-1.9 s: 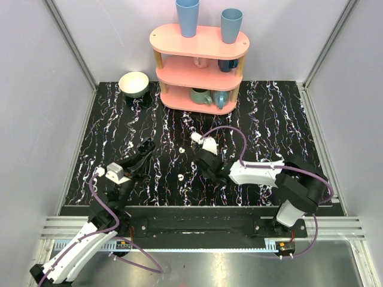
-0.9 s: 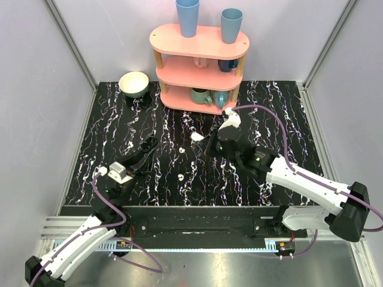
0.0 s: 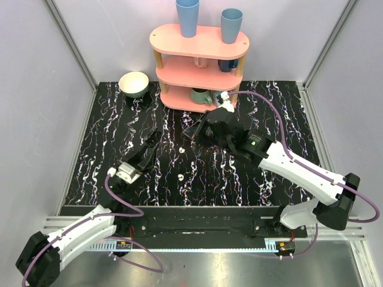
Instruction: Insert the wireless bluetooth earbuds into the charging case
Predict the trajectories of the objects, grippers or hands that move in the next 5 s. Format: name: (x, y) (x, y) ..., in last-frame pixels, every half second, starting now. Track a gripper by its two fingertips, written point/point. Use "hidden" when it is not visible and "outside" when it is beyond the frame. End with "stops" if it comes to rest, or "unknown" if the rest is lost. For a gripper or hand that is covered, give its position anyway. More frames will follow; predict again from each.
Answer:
black charging case: (154, 138) (158, 138) (162, 138) stops
left gripper: (150, 140)/(157, 143) (154, 140)/(161, 143) (157, 140)/(165, 142) stops
right gripper: (183, 132)/(184, 134) (176, 132)/(178, 135) (170, 134)/(171, 136) (167, 136)/(168, 138) (164, 138)/(165, 140) stops

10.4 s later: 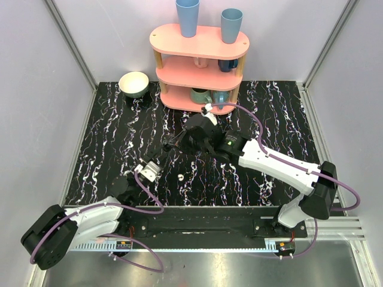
black charging case: (168, 144) (167, 144) (167, 144) (166, 143) (165, 143) (164, 141) (165, 142) (178, 151) (186, 156) (185, 159) (179, 160)
left gripper: (163, 146)/(170, 149) (163, 146)/(170, 149) (163, 146)/(170, 149) (162, 145)/(169, 148) (161, 145)/(168, 148) (160, 143)/(167, 146) (162, 144)/(168, 148) (176, 151)/(179, 157) (183, 156)/(185, 163) (183, 158)/(184, 165) (178, 158)/(180, 166)
right gripper: (168, 142)/(169, 144) (168, 142)/(169, 144) (168, 142)/(169, 144) (166, 141)/(167, 143) (164, 140)/(166, 143) (169, 136)/(171, 139) (180, 133)/(181, 137) (189, 132)/(190, 135) (187, 134)/(189, 138) (188, 129)/(190, 133) (192, 127)/(194, 131)

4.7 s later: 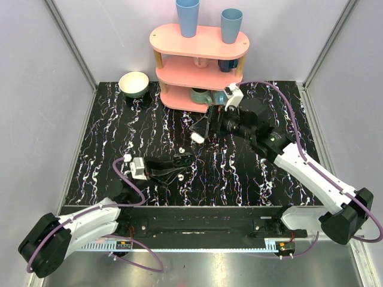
black charging case: (183, 160) (179, 159) (181, 159) (183, 158) (182, 155) (174, 149) (158, 138) (149, 137) (159, 147) (163, 156) (164, 160)
left gripper: (181, 158)/(183, 166) (178, 158)/(180, 165) (179, 158)/(182, 165) (181, 158)/(183, 165) (180, 155)/(182, 162) (173, 147)/(176, 153) (156, 137)/(161, 142) (147, 135)/(153, 139) (158, 144)/(161, 150) (163, 154)/(164, 159) (164, 158)/(164, 163)
right gripper: (190, 126)/(192, 130) (191, 129)/(193, 133) (186, 134)/(188, 138) (182, 140)/(184, 144) (180, 146)/(182, 151) (188, 146)/(191, 152) (199, 139)/(205, 152) (200, 136)/(204, 153) (197, 133)/(201, 154) (195, 129)/(199, 150) (197, 124)/(199, 142)

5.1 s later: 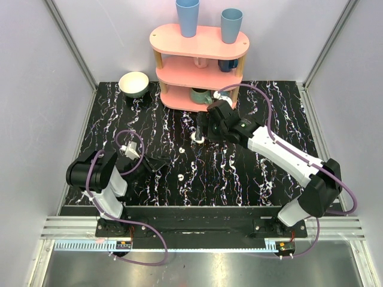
left gripper: (164, 158)/(164, 164) (166, 158)/(166, 163) (166, 157)/(166, 162) (165, 156)/(164, 162) (164, 156)/(163, 161) (158, 150)/(153, 162) (148, 147)/(145, 164) (139, 146)/(139, 164) (133, 144)/(135, 165) (137, 146)/(137, 166) (140, 148)/(139, 166)
right gripper: (197, 123)/(199, 141) (198, 124)/(200, 142) (200, 126)/(203, 146) (203, 129)/(207, 151) (207, 133)/(211, 156) (206, 133)/(211, 156) (202, 134)/(209, 156) (197, 137)/(206, 157) (191, 137)/(203, 154) (191, 134)/(201, 151) (191, 133)/(200, 148)

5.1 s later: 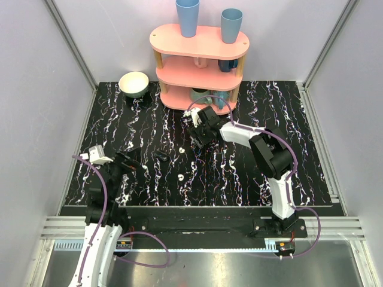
white charging case: hidden (196, 139) (198, 140) hidden (214, 151) (212, 153) (197, 155) (190, 153) (191, 152) stops
left gripper: (141, 148)/(140, 166) (140, 148)/(139, 167) (138, 148)/(138, 166) (133, 148)/(135, 166) (132, 148)/(134, 166) (139, 148)/(138, 165) (153, 150)/(145, 168) (168, 155)/(153, 170) (181, 152)/(177, 162) (187, 150)/(189, 157) (191, 150)/(193, 156)
right gripper: (191, 132)/(200, 147) (193, 134)/(200, 146) (195, 135)/(202, 147) (204, 134)/(210, 147) (210, 142)/(215, 155) (210, 148)/(215, 161) (197, 152)/(202, 162) (191, 150)/(194, 159) (192, 149)/(194, 158) stops

